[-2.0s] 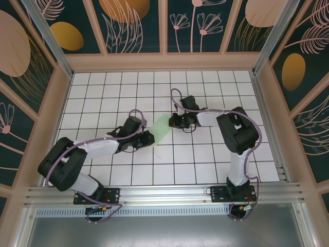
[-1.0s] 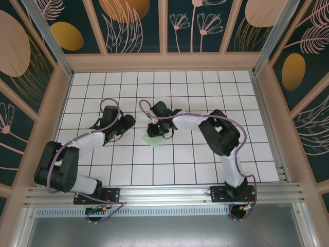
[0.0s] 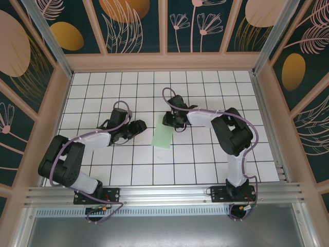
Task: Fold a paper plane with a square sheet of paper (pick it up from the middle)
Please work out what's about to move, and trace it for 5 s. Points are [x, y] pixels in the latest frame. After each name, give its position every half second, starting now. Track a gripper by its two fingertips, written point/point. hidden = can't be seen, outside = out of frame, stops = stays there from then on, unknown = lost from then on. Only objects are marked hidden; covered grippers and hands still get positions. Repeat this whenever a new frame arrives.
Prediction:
robot's left gripper: [139, 131]/[146, 127] [148, 139]/[155, 135] [149, 142]/[156, 138] [153, 140]/[160, 136] [155, 136]/[163, 132] [158, 128]/[166, 126] [156, 139]/[163, 137] [162, 131]/[168, 129] stops
robot's right gripper: [166, 122]/[170, 123] [168, 121]/[171, 123] [168, 121]/[171, 123] [168, 121]/[171, 123] [168, 121]/[171, 123] [168, 121]/[171, 123] [168, 121]/[171, 123] [168, 121]/[171, 123] [173, 124]/[176, 127] [172, 128]/[176, 130] [171, 130]/[174, 131]

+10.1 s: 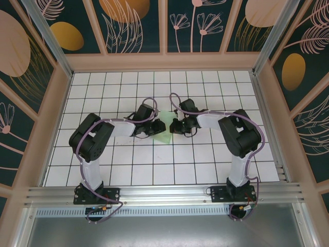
robot's left gripper: [163, 130]/[165, 129] [160, 128]/[163, 127] [156, 125]/[159, 123] [161, 127]/[164, 126] [155, 124]/[158, 123] [158, 120]/[161, 119] [161, 128]/[162, 127] stops
robot's right gripper: [171, 132]/[172, 132] [171, 131]/[172, 131] [171, 131]/[171, 131] [171, 131]/[171, 131] [171, 132]/[171, 132] [171, 132]/[171, 132] [171, 131]/[171, 131] [173, 129]/[173, 129] [165, 136]/[165, 136] [165, 138]/[165, 138] [165, 139]/[165, 139]

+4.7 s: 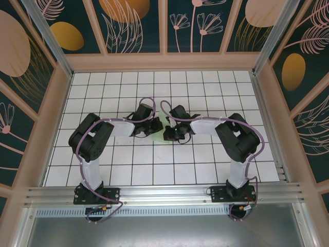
robot's left gripper: [161, 128]/[162, 128] [161, 128]/[162, 128] [161, 128]/[162, 128] [161, 128]/[162, 128] [161, 128]/[162, 128] [162, 129]/[163, 128] [165, 133]/[165, 133] [165, 134]/[165, 134] [164, 134]/[164, 134] [160, 129]/[160, 129] [150, 115]/[151, 114]

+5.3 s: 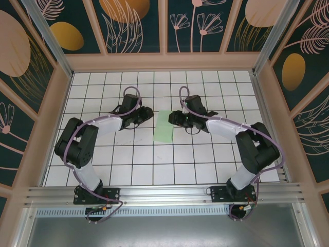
light green paper sheet: [164, 127] [164, 127] [164, 127] [165, 127] [166, 127] [167, 126] [168, 126] [169, 126] [166, 125] [155, 120] [143, 115]
robot's left gripper: [149, 116]/[152, 114] [158, 126]/[161, 123] [159, 128]/[162, 126] [157, 132]/[161, 129] [159, 132]/[163, 129] [161, 130]/[165, 127] [163, 127]/[166, 125] [162, 129]/[165, 127] [165, 125]/[165, 125] [157, 111]/[157, 111] [139, 101]/[140, 101]
robot's right gripper: [169, 120]/[175, 121] [171, 126]/[176, 128] [170, 128]/[173, 128] [170, 126]/[171, 126] [173, 128]/[173, 129] [174, 128]/[175, 128] [174, 128]/[175, 128] [174, 128]/[175, 128] [174, 127]/[176, 128] [183, 110]/[196, 115] [193, 111]/[209, 118]

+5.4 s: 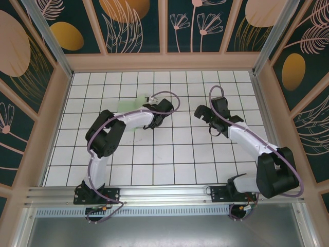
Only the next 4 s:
light green paper sheet: [134, 111] hidden hidden [145, 118] [145, 118] [162, 131] stops
robot's left gripper: [141, 114]/[141, 114] [146, 119]/[150, 120] [142, 104]/[156, 102] [114, 125]/[128, 115] [115, 125]/[128, 116] [129, 120]/[140, 113] [157, 123]/[162, 119] [155, 126]/[161, 122] [154, 126]/[161, 122]
robot's right gripper: [200, 112]/[215, 120] [201, 114]/[216, 122] [189, 108]/[202, 114] [142, 111]/[151, 112] [139, 115]/[148, 116] [157, 129]/[165, 128] [173, 128]/[181, 131] [169, 134]/[177, 138] [168, 138]/[175, 142]

